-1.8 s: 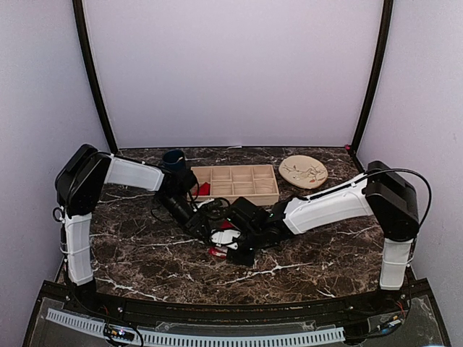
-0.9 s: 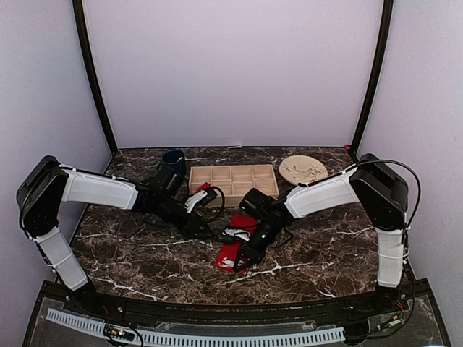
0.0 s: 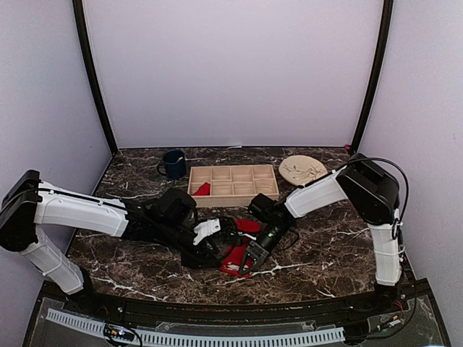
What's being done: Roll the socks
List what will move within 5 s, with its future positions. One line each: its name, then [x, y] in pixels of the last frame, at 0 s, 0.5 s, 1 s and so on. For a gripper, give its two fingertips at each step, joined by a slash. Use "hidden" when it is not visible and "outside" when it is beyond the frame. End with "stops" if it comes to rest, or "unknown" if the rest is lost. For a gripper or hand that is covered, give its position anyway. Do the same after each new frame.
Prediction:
robot's left gripper: [218, 252]/[220, 265] [228, 260]/[228, 270] [228, 266]/[228, 275] [230, 269]/[229, 274] [230, 271]/[230, 272] [231, 271]/[231, 272] [232, 262]/[232, 263] [229, 266]/[229, 267] [228, 271]/[228, 271] [227, 274]/[227, 274] [226, 275]/[227, 275]
robot's right gripper: [241, 274]/[241, 274] [241, 274]/[241, 274] [241, 274]/[241, 274] [241, 274]/[241, 274] [242, 273]/[242, 273] [250, 264]/[251, 265] [258, 251]/[259, 251] [263, 249]/[265, 247] [250, 265]/[252, 260] [245, 277]/[246, 271] [244, 279]/[246, 267]

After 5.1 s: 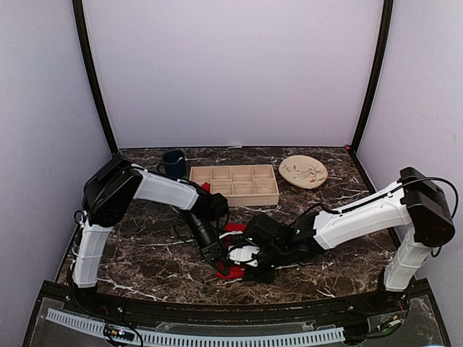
robot's left gripper: [226, 275]/[227, 275] [227, 275]/[227, 276] [227, 276]/[227, 276] [223, 271]/[225, 272] [220, 261]/[223, 262] [217, 251]/[220, 253] [213, 241]/[216, 245] [220, 249]/[222, 256] [221, 259]/[222, 269] [224, 263]/[224, 272] [225, 266]/[225, 275]
robot's right gripper: [244, 279]/[246, 267] [242, 279]/[243, 269] [241, 275]/[241, 274] [241, 275]/[241, 274] [242, 273]/[242, 273] [242, 273]/[242, 273] [242, 274]/[242, 273] [243, 274]/[243, 274] [244, 276]/[244, 276] stops

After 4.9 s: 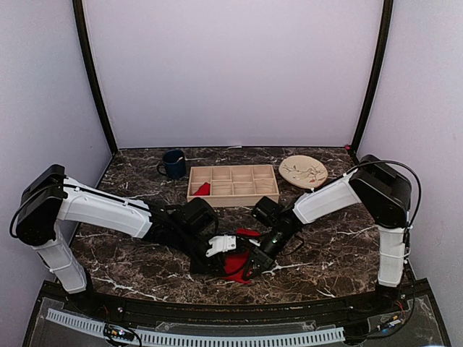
robot's left gripper: [225, 265]/[225, 275] [225, 269]/[225, 278] [227, 275]/[227, 277] [231, 277]/[231, 278] [230, 276]/[230, 277] [229, 273]/[229, 273] [229, 275]/[229, 276] [230, 275]/[230, 275] [230, 275]/[230, 275] [229, 274]/[230, 275] [224, 265]/[226, 267]
robot's right gripper: [245, 278]/[245, 278] [245, 279]/[245, 278] [245, 279]/[245, 279] [250, 277]/[251, 276] [257, 269]/[259, 269] [269, 258]/[272, 257] [265, 262]/[268, 257] [247, 280]/[250, 270] [247, 281]/[249, 270] [247, 277]/[248, 275] [247, 276]/[247, 275]

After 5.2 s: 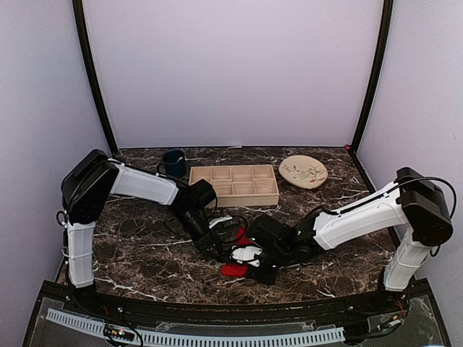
robot's left gripper: [222, 259]/[224, 261] [219, 251]/[221, 255] [218, 250]/[220, 257] [223, 256]/[225, 266] [231, 260]/[232, 272] [232, 267]/[231, 279] [234, 270]/[234, 274] [234, 272]/[234, 273] stops
robot's right gripper: [247, 276]/[247, 274] [248, 274]/[248, 272] [248, 274]/[248, 273] [249, 276]/[249, 275] [249, 276]/[249, 276] [249, 277]/[249, 276] [250, 277]/[251, 277] [252, 274]/[254, 273] [260, 267]/[262, 267] [268, 259]/[270, 257] [268, 253]/[272, 249]

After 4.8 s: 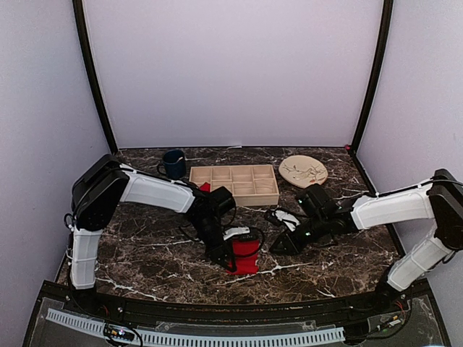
robot's left gripper: [233, 269]/[233, 270] [233, 270]/[233, 271] [233, 270]/[233, 271] [232, 270]/[232, 271] [232, 270]/[232, 271] [231, 270]/[232, 271] [227, 266]/[229, 267] [222, 257]/[224, 260] [213, 239]/[216, 244] [220, 241]/[223, 251] [226, 249]/[228, 263]
robot's right gripper: [270, 251]/[274, 248] [260, 263]/[263, 256] [250, 271]/[253, 263] [249, 273]/[252, 263] [248, 272]/[249, 266] [248, 270]/[248, 268] [247, 268]/[248, 267] [247, 267]/[248, 266] [248, 267]/[248, 266] [248, 266]/[249, 266] [248, 270]/[248, 270]

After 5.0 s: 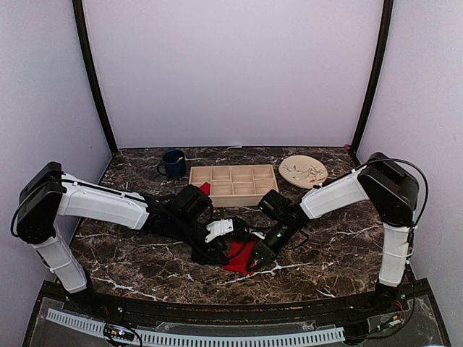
robot's left gripper: [226, 249]/[228, 263] [229, 258]/[228, 272] [230, 260]/[230, 274] [232, 264]/[231, 271] [233, 269]/[232, 272] [233, 267]/[233, 269] stops
robot's right gripper: [248, 270]/[248, 270] [248, 271]/[249, 270] [249, 272]/[249, 272] [249, 272]/[249, 272] [249, 273]/[250, 272] [254, 270]/[256, 269] [257, 256]/[260, 254] [265, 247]/[268, 244] [254, 260]/[258, 253] [249, 268]/[252, 259] [248, 269]/[251, 260]

